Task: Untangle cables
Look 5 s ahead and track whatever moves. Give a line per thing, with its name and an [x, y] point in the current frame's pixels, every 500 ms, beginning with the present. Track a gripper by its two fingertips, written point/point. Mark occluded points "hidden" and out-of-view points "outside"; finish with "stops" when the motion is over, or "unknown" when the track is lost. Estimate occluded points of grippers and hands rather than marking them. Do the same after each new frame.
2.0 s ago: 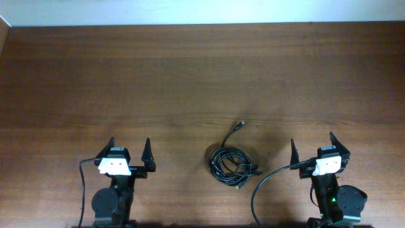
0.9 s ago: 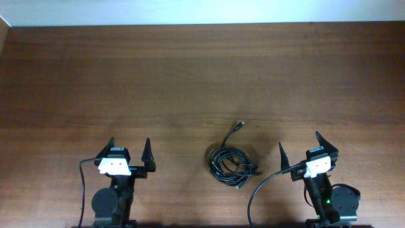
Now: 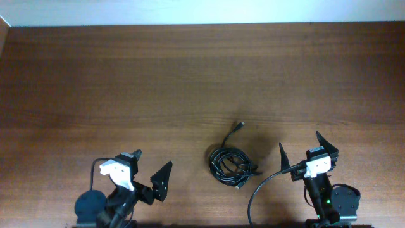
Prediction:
thick black cable: [230, 165] [230, 165] [230, 165] [230, 165] [230, 165] [237, 160] [221, 146] [209, 133] [212, 128] [217, 135] [228, 158]
long thin black cable: [232, 161] [232, 161] [232, 161] [232, 161] [232, 161] [240, 158] [224, 144] [212, 131] [215, 127] [222, 134] [233, 156]
short thin black cable: [233, 167] [233, 167] [233, 167] [233, 167] [233, 167] [240, 161] [224, 146] [212, 133] [215, 128] [221, 136] [232, 160]
robot's left gripper: [141, 152]/[170, 163] [154, 167]/[180, 180] [148, 168]/[168, 165] [175, 159]/[200, 153] [202, 160]/[223, 161] [220, 154]/[221, 155] [183, 143]/[183, 143] [195, 133]/[196, 133] [199, 129]/[200, 129] [201, 133]/[202, 134] [219, 151]/[220, 151]
robot's right gripper: [281, 143]/[315, 133] [281, 143]/[315, 133] [281, 143]/[315, 133] [282, 143]/[315, 133] [282, 143]/[315, 133] [282, 143]/[315, 133] [282, 143]/[315, 133] [282, 143]/[315, 133] [282, 143]/[315, 133] [264, 157]/[274, 151] [256, 168]/[253, 174]

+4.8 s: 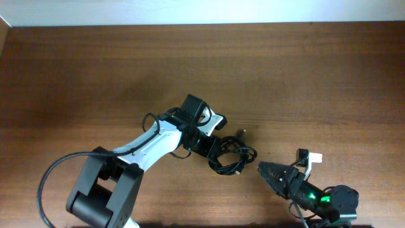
thick black cable: [228, 155] [228, 163] [228, 171] [221, 160] [212, 146] [212, 143] [208, 139] [207, 136] [215, 141] [209, 136] [206, 133]
long thin black cable: [234, 153] [232, 161] [231, 169] [227, 166] [220, 164] [220, 156] [217, 153] [218, 152] [225, 157] [219, 154] [215, 153]
short thin black cable: [232, 156] [231, 165] [231, 173] [225, 163] [218, 151] [218, 148] [215, 144] [214, 142] [222, 148] [216, 145] [213, 144]
robot's left gripper: [219, 152]/[220, 152] [228, 157]/[229, 157] [231, 168]/[232, 168] [209, 152]/[209, 152] [197, 140]/[198, 140] [198, 140]/[198, 140] [185, 136]/[186, 136] [193, 130]/[193, 131] [204, 136]/[204, 136] [194, 122]/[194, 122] [197, 126]/[197, 126]
robot's right gripper: [260, 164]/[259, 168] [255, 160]/[252, 167] [246, 180]/[246, 180] [232, 191]/[232, 191] [235, 195]/[235, 195] [234, 186]/[234, 186] [231, 186]/[230, 182] [230, 160]/[232, 168] [229, 165]/[229, 165] [229, 179]/[233, 180] [229, 145]/[228, 149]

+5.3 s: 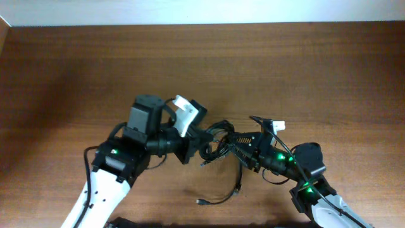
thick black cable: [216, 140] [209, 142] [202, 143] [196, 145] [194, 143] [193, 142] [192, 135] [193, 133] [198, 147] [197, 150] [191, 146]
long thin black cable: [221, 159] [218, 157] [214, 155] [211, 153] [211, 150] [211, 147] [208, 145] [204, 148] [204, 162] [200, 167] [195, 167]
short thin black cable: [220, 150] [215, 150] [210, 151] [205, 151] [204, 148] [202, 145] [199, 140] [198, 141] [201, 156] [199, 161] [194, 160]
robot's left gripper: [210, 136]/[210, 136] [230, 146]/[230, 146] [216, 132]/[216, 132] [188, 137]/[188, 137] [171, 151]/[179, 128] [165, 148]/[189, 136] [179, 146]/[179, 146] [169, 124]/[170, 124] [183, 146]/[183, 146] [185, 141]/[186, 141] [179, 132]/[179, 132]
robot's right gripper: [229, 136]/[228, 143] [229, 136]/[229, 138] [229, 165]/[229, 165] [233, 163]/[237, 167] [241, 178]/[253, 185] [245, 174]/[261, 183] [247, 173]/[260, 180] [235, 155]/[246, 154] [207, 139]/[220, 133] [205, 169]/[205, 168] [196, 195]/[198, 176]

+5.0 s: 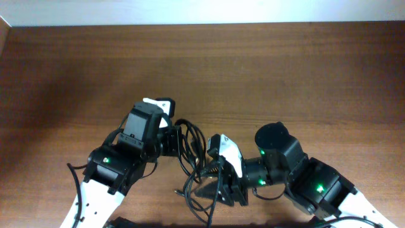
thick black cable: [191, 147] [188, 139] [185, 134] [181, 130] [186, 129] [192, 129] [196, 129] [186, 133] [180, 136] [172, 142] [181, 141]
long thin black cable: [195, 167] [197, 161] [202, 154] [207, 147] [209, 141] [212, 138] [215, 138] [208, 143] [204, 146] [199, 152] [210, 150]
short thin black cable: [194, 160] [193, 153] [192, 145] [191, 138] [191, 135] [194, 133] [199, 132] [195, 138] [192, 141] [185, 147] [197, 143]
robot's left gripper: [180, 134]/[180, 134] [167, 123]/[167, 123] [179, 122]/[179, 122] [160, 130]/[160, 130] [155, 133]/[177, 124] [172, 152]/[183, 138] [180, 145]/[180, 145] [161, 136]/[161, 136] [158, 144]/[158, 144] [152, 145]/[152, 145] [155, 146]/[155, 146]
robot's right gripper: [196, 189]/[198, 175] [203, 188]/[208, 178] [209, 159]/[210, 158] [249, 148]/[256, 146] [242, 152]/[256, 149] [243, 155]/[257, 153] [247, 160]/[259, 159] [231, 151]/[241, 151] [228, 159]/[239, 159] [194, 134]/[210, 130] [195, 142]/[198, 141]

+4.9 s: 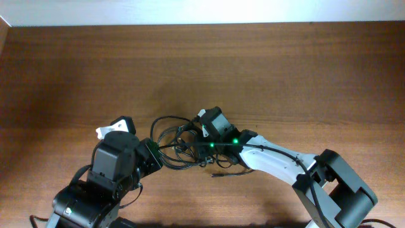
thick black cable: [177, 142] [209, 131] [220, 124] [227, 125] [220, 121] [182, 117] [173, 113] [188, 119] [190, 117] [179, 112] [185, 111]
long thin black cable: [205, 151] [239, 144] [245, 144] [249, 140] [250, 138] [221, 135] [208, 132] [222, 143] [217, 141] [203, 145] [208, 146]
short thin black cable: [191, 146] [226, 132] [236, 132] [242, 130] [242, 130] [208, 129] [198, 126] [214, 135] [210, 132] [199, 135] [204, 134]
robot's left gripper: [155, 146]/[155, 146] [145, 152]/[145, 152] [139, 151]/[145, 147] [207, 158]/[220, 143] [205, 139]/[205, 139] [157, 117]/[157, 117] [146, 116]/[146, 116] [175, 121]/[175, 121] [178, 123]/[178, 123] [163, 115]/[187, 120] [167, 116]/[182, 117]
robot's right gripper: [194, 143]/[197, 142] [245, 125]/[249, 126] [252, 125]/[252, 125] [255, 123]/[255, 123] [259, 137]/[259, 137] [277, 132]/[277, 132] [279, 112]/[284, 114] [213, 129]/[223, 125] [218, 123]/[219, 123] [193, 123]/[193, 123] [207, 121]/[207, 121]

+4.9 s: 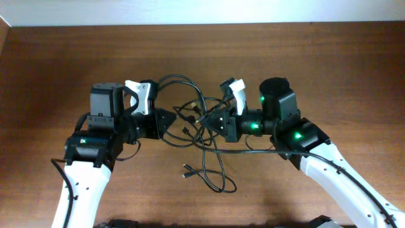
thick black cable: [184, 111] [189, 110] [190, 110] [190, 111] [190, 113] [190, 113] [182, 102] [175, 91] [158, 82] [134, 76] [115, 70]
long thin black cable: [207, 146] [211, 146] [211, 146] [211, 146] [212, 147] [211, 149] [205, 151] [199, 153] [211, 152] [234, 149] [252, 147]
short thin black cable: [202, 134] [208, 134] [208, 134] [208, 134] [209, 135] [209, 136] [201, 133] [194, 130] [206, 129] [231, 128] [251, 127]
robot's left gripper: [174, 116]/[176, 116] [159, 119]/[179, 119] [156, 131]/[166, 126] [153, 136]/[165, 130] [162, 133]/[171, 129] [165, 130]/[165, 130] [146, 107]/[146, 107] [152, 93]/[152, 93] [106, 54]/[106, 54] [77, 63]/[77, 63] [80, 72]/[80, 72]
robot's right gripper: [201, 120]/[201, 120] [212, 118]/[212, 118] [213, 117]/[213, 117] [213, 118]/[213, 118] [214, 120]/[214, 120] [218, 127]/[219, 126] [218, 140]/[225, 139] [188, 127]/[204, 120] [242, 124]/[251, 123] [285, 119]/[301, 125] [279, 119]/[306, 129]

